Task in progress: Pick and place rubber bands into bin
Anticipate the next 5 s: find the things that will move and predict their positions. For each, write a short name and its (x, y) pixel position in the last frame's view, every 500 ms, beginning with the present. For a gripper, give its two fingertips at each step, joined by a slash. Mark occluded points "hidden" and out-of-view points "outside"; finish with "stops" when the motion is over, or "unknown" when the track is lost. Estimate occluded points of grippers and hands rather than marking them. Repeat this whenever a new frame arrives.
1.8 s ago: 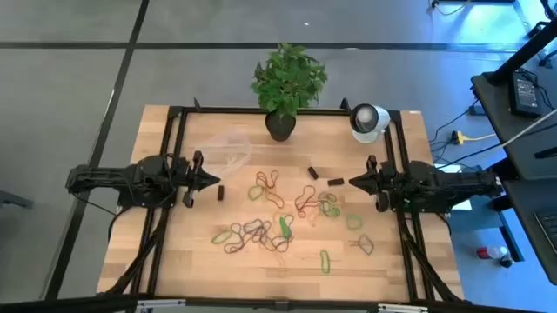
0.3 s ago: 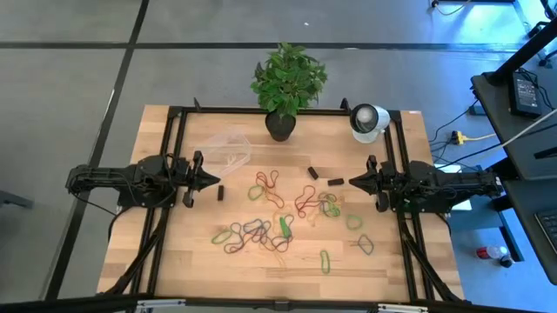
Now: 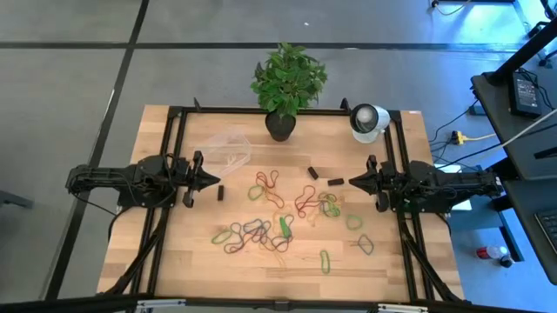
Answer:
small black block: (312, 173) (312, 173) (312, 173) hidden hidden hidden hidden hidden hidden hidden (237, 159)
robot's right gripper: (349, 182)/(349, 181) (347, 174)/(347, 174) (319, 160)/(320, 158) (312, 173)/(320, 164) (313, 176)/(315, 174) (290, 173)/(290, 172) (240, 156)/(240, 156) (227, 152)/(228, 151) (222, 153)/(228, 147) (253, 156)/(253, 156) (280, 190)/(280, 190)

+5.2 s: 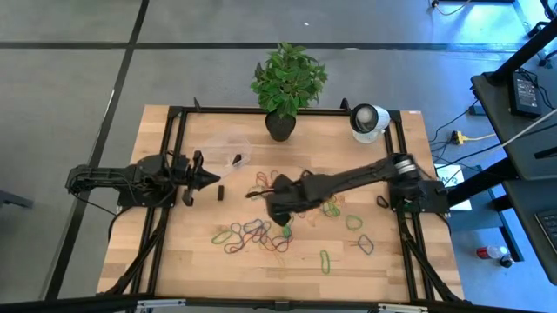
robot's left gripper: (220, 179)/(220, 179) (221, 181)/(221, 181) (220, 145)/(220, 145) (221, 138)/(221, 138) (259, 160)/(259, 160) (274, 181)/(274, 181) (278, 183)/(278, 183) (274, 172)/(278, 176) (270, 170)/(274, 172) (271, 175)/(271, 175) (275, 174)/(275, 174)
robot's right gripper: (289, 197)/(289, 197) (316, 204)/(316, 204) (328, 201)/(328, 201) (327, 197)/(327, 196) (324, 196)/(325, 196) (336, 204)/(336, 204) (343, 203)/(344, 203) stops

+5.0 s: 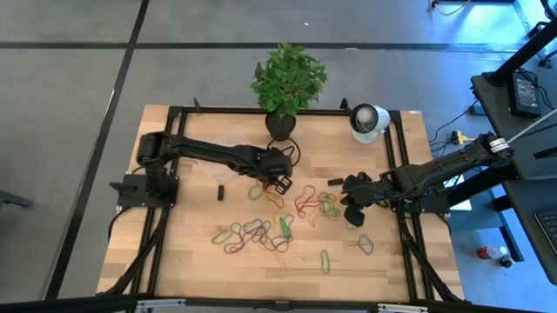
red rubber band: hidden (269, 179) hidden hidden hidden hidden (220, 158) hidden hidden (219, 159) (219, 159)
robot's left gripper: (275, 174)/(275, 174) (263, 153)/(263, 153) (229, 144)/(229, 144) (223, 156)/(223, 156) (223, 154)/(223, 155) (220, 149)/(225, 157) (228, 150)/(233, 154) (235, 176)/(235, 176) (238, 188)/(238, 188) (237, 196)/(237, 196) (221, 194)/(221, 194)
robot's right gripper: (341, 204)/(341, 203) (334, 201)/(335, 200) (320, 198)/(320, 198) (300, 201)/(301, 201) (287, 197)/(288, 197) (287, 194)/(288, 194) (319, 189)/(319, 189) (354, 202)/(355, 200) (355, 220)/(357, 214) (352, 220)/(352, 214) (347, 218)/(347, 217)

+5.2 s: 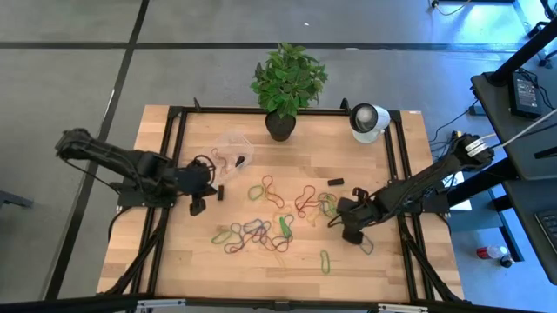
green rubber band: hidden hidden (293, 162) (293, 167) (292, 171) (280, 165) hidden hidden hidden hidden (231, 162)
robot's left gripper: (217, 192)/(217, 192) (233, 174)/(233, 178) (264, 159)/(266, 174) (291, 158)/(293, 173) (295, 168)/(295, 168) (288, 164)/(288, 165) (236, 139)/(236, 139) (225, 151)/(225, 151) (223, 152)/(226, 154) (229, 146)/(233, 151) (232, 156)/(232, 156)
robot's right gripper: (343, 219)/(343, 219) (312, 186)/(312, 186) (295, 158)/(295, 158) (293, 162)/(293, 162) (293, 163)/(293, 163) (292, 167)/(295, 159) (297, 171)/(302, 163) (289, 177)/(295, 169) (288, 179)/(294, 172) (289, 180)/(294, 171) (315, 184)/(316, 183)

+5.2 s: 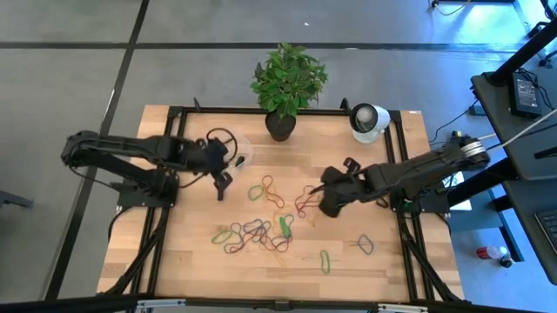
robot's left gripper: (228, 167)/(228, 167) (228, 200)/(228, 200) (226, 229)/(227, 230) (228, 229)/(235, 233) (233, 227)/(235, 228) (228, 221)/(228, 221) (232, 222)/(234, 224) (230, 226)/(230, 226) (242, 218)/(242, 218) (244, 189)/(244, 189) (233, 151)/(233, 152)
robot's right gripper: (327, 185)/(327, 185) (343, 183)/(344, 183) (346, 180)/(346, 180) (346, 181)/(346, 180) (346, 181)/(346, 180) (346, 181)/(346, 180) (346, 181)/(346, 180) (346, 180)/(346, 180) (345, 180)/(345, 180) (342, 182)/(342, 181) (330, 185)/(330, 184)

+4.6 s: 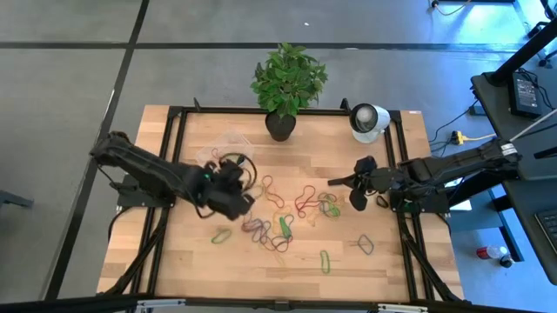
robot's left gripper: (242, 182)/(242, 182) (230, 145)/(230, 145) (223, 143)/(223, 143) (226, 153)/(226, 153) (224, 153)/(229, 159) (230, 149)/(234, 151) (236, 176)/(236, 176) (248, 197)/(248, 197) (241, 199)/(241, 199) (227, 193)/(227, 193) (228, 194)/(228, 194)
robot's right gripper: (340, 182)/(340, 182) (327, 184)/(327, 184) (317, 187)/(317, 187) (313, 188)/(313, 188) (313, 188)/(313, 188) (321, 190)/(322, 190) (339, 187)/(339, 186) (333, 187)/(333, 186) (336, 198)/(336, 198) (337, 209)/(339, 208) (333, 211)/(339, 208)

